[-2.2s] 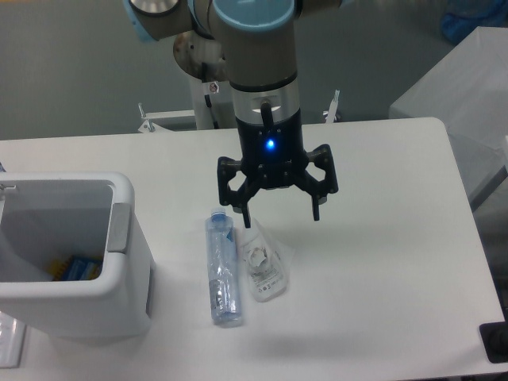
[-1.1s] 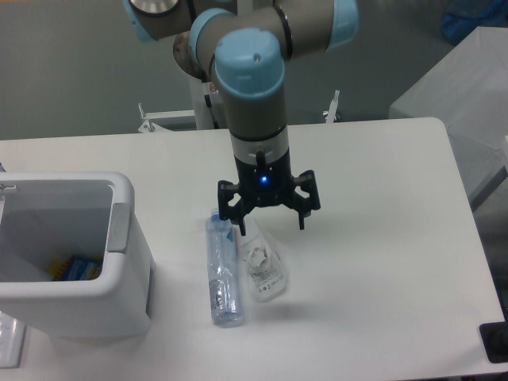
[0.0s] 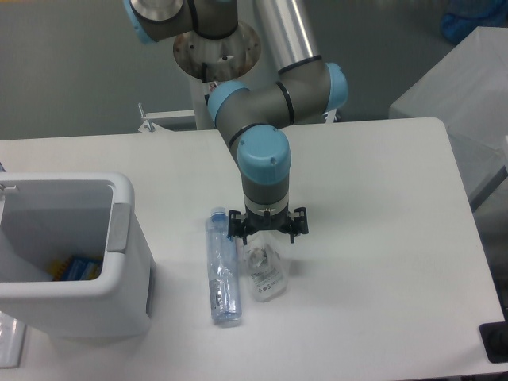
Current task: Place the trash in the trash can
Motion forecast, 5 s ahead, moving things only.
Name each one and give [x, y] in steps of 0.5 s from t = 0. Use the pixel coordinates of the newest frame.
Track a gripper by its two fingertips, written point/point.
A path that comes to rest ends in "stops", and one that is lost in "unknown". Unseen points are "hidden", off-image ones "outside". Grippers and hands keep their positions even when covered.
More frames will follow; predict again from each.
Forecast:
clear plastic wrapper: [265, 264] [266, 269] [267, 275] [269, 283] [252, 282] [120, 255] [41, 244] [63, 252] [79, 257] stops
gripper: [292, 239]/[249, 240] [294, 240]/[260, 242] [278, 244]/[276, 245] [276, 255]/[276, 255] [273, 261]/[273, 261] [163, 228]/[163, 228] [41, 215]/[38, 214] [61, 214]/outside [171, 215]/[104, 204] [258, 242]/[203, 246] [270, 275]/[225, 285]

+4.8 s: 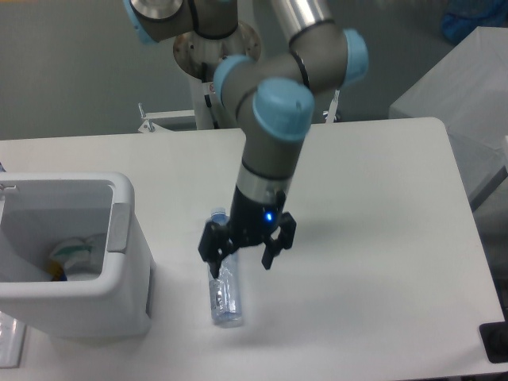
clear plastic bottle: [223, 268] [223, 268] [223, 268] [223, 268] [226, 269] [241, 271] [253, 271] [253, 261] [147, 234] [52, 227] [69, 239]
gripper: [264, 264]/[216, 272] [263, 287]/[221, 297] [250, 301]/[207, 306] [249, 304]/[205, 306] [241, 307]/[214, 308] [241, 308]/[217, 309] [287, 306]/[258, 311] [285, 284]/[246, 287] [170, 248]/[123, 244] [70, 235]/[20, 226] [59, 252]/outside

